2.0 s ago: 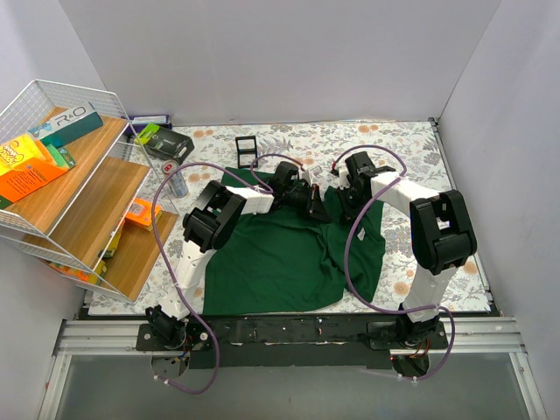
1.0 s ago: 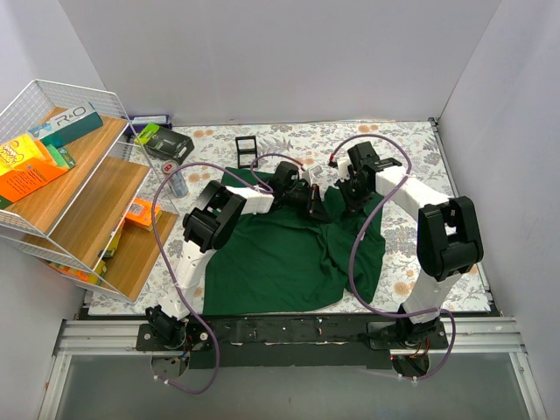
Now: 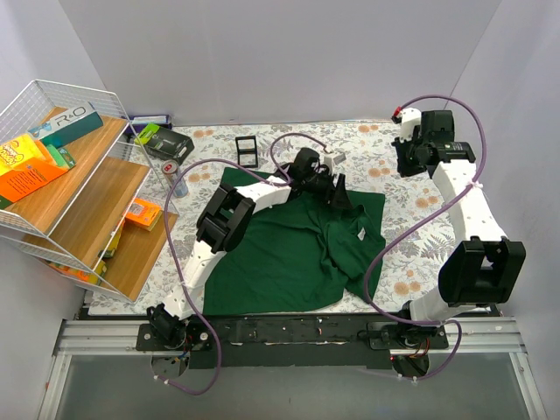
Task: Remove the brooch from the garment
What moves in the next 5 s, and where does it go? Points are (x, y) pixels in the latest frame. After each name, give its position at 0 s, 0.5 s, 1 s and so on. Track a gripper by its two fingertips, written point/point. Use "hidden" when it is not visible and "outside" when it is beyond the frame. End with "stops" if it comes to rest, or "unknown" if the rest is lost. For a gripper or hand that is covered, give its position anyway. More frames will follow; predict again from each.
small gold brooch: hidden hidden hidden hidden hidden hidden (353, 282) (353, 282) (353, 282) (350, 258) (351, 257)
robot's left gripper: (343, 203)/(352, 207) (347, 212)/(348, 213) (364, 189)/(365, 190) (342, 232)/(342, 234) (361, 241)/(365, 256) (358, 249)/(358, 254) (353, 276)/(352, 280) (352, 273)/(352, 281) (352, 281)/(352, 283) (346, 247)/(346, 247) (348, 257)/(348, 256)
robot's right gripper: (399, 169)/(399, 169) (410, 170)/(410, 170) (419, 162)/(419, 162) (422, 163)/(422, 163) (420, 174)/(420, 174) (418, 177)/(418, 177) (416, 178)/(416, 178) (413, 179)/(413, 179) (413, 179)/(413, 179) (412, 179)/(412, 179) (412, 174)/(412, 174)

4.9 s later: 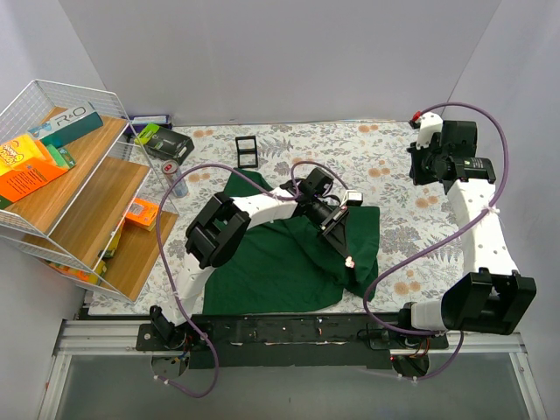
small gold brooch: (350, 262) (356, 224) (330, 187) hidden hidden hidden hidden (275, 261) stops
robot's left gripper: (348, 257)/(348, 256) (364, 221)/(364, 220) (302, 193)/(302, 192) (288, 206)/(289, 208) (267, 230)/(267, 232) (275, 254)/(275, 255) (276, 265)/(277, 278) (268, 182)/(284, 201) (234, 137)/(260, 142) (233, 117)/(259, 122) (234, 117)/(260, 123)
robot's right gripper: (412, 174)/(412, 174) (411, 171)/(411, 171) (412, 170)/(412, 170) (405, 169)/(405, 169) (405, 170)/(405, 170) (405, 173)/(405, 173) (404, 173)/(404, 173) (347, 188)/(347, 188) (298, 235)/(298, 235) (282, 252)/(282, 252) (272, 257)/(272, 257)

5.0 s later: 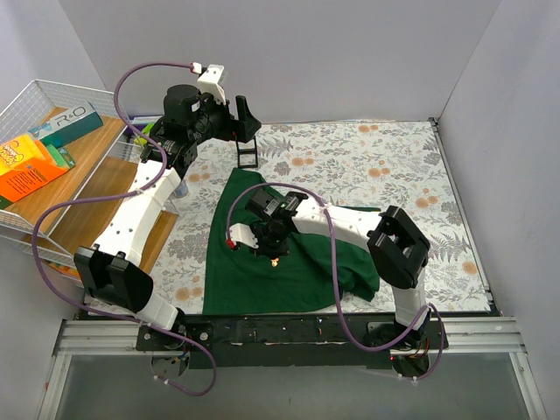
robot's left gripper: (234, 118)/(261, 123) (235, 118)/(261, 123) (237, 119)/(262, 124) (239, 121)/(263, 126) (240, 122)/(264, 127) (240, 122)/(265, 127) (241, 123)/(265, 127) (243, 124)/(267, 129) stops

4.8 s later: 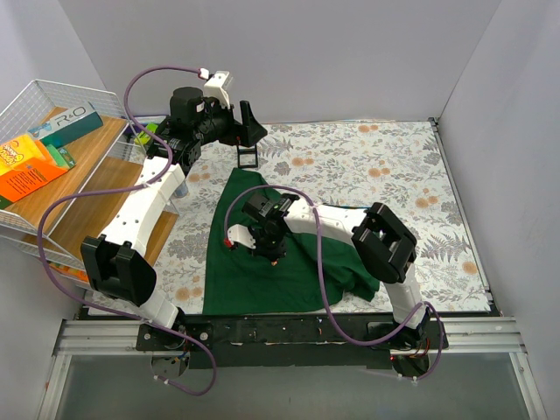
robot's left gripper: (243, 126)/(267, 131) (243, 127)/(267, 131) (244, 127)/(267, 132) (244, 127)/(268, 132) (244, 127)/(267, 132) (244, 128)/(267, 132) (243, 129)/(266, 134) (240, 123)/(264, 130) (244, 138)/(267, 149) (274, 239)/(289, 253) (271, 253)/(285, 262)
robot's right gripper: (272, 260)/(272, 260) (272, 259)/(272, 259) (273, 258)/(273, 258) (273, 257)/(273, 257) (273, 257)/(273, 257) (275, 259)/(275, 259) (275, 258)/(275, 258) (276, 260)/(277, 252) (292, 217)/(296, 206) (334, 178)/(345, 168) (343, 166)/(355, 156)

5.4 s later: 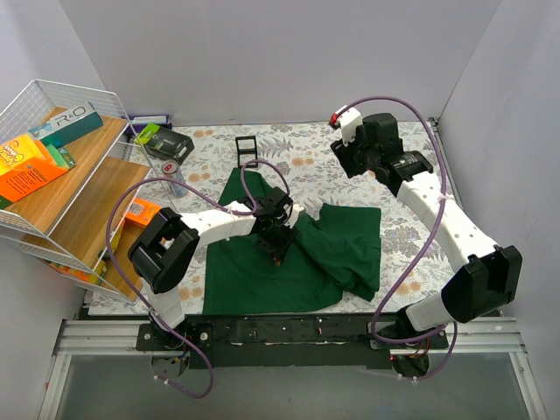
small gold brooch: (277, 260) (279, 261) (280, 262) (280, 261) (280, 261) hidden hidden hidden hidden (284, 242) (286, 241)
robot's left gripper: (274, 255)/(283, 261) (275, 261)/(279, 263) (278, 261)/(279, 261) (258, 237)/(275, 243) (230, 200)/(251, 204) (219, 188)/(242, 190) (219, 186)/(241, 188) (217, 184)/(240, 185) (218, 185)/(240, 188) (233, 209)/(242, 231) (279, 237)/(278, 250)
robot's right gripper: (342, 162)/(354, 153) (340, 158)/(352, 148) (338, 157)/(351, 147) (315, 225)/(322, 212) (282, 257)/(286, 247) (274, 266)/(277, 256) (275, 264)/(277, 255) (277, 263)/(279, 257) (279, 259)/(279, 259) (284, 238)/(284, 238) (285, 239)/(285, 239)

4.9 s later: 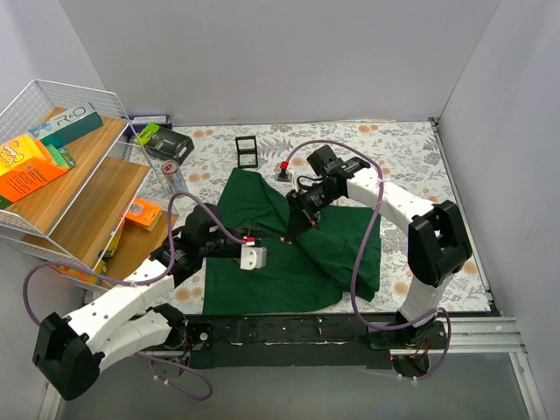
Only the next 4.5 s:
small gold brooch: (285, 241) (288, 241) (289, 231) (289, 215) hidden hidden (248, 156) hidden hidden (247, 157)
robot's left gripper: (275, 236)/(274, 251) (286, 235)/(286, 243) (286, 236)/(286, 238) (287, 221)/(288, 223) (266, 163)/(267, 163) (260, 161)/(261, 161) (250, 164)/(251, 163) (250, 162)/(253, 161) (244, 161)/(253, 158) (238, 157)/(257, 153)
robot's right gripper: (285, 238)/(285, 238) (287, 238)/(287, 238) (287, 238)/(287, 238) (313, 170)/(325, 161) (332, 156)/(352, 146) (343, 152)/(364, 143) (343, 156)/(364, 147) (345, 158)/(366, 149) (345, 158)/(366, 149) (351, 152)/(376, 145)

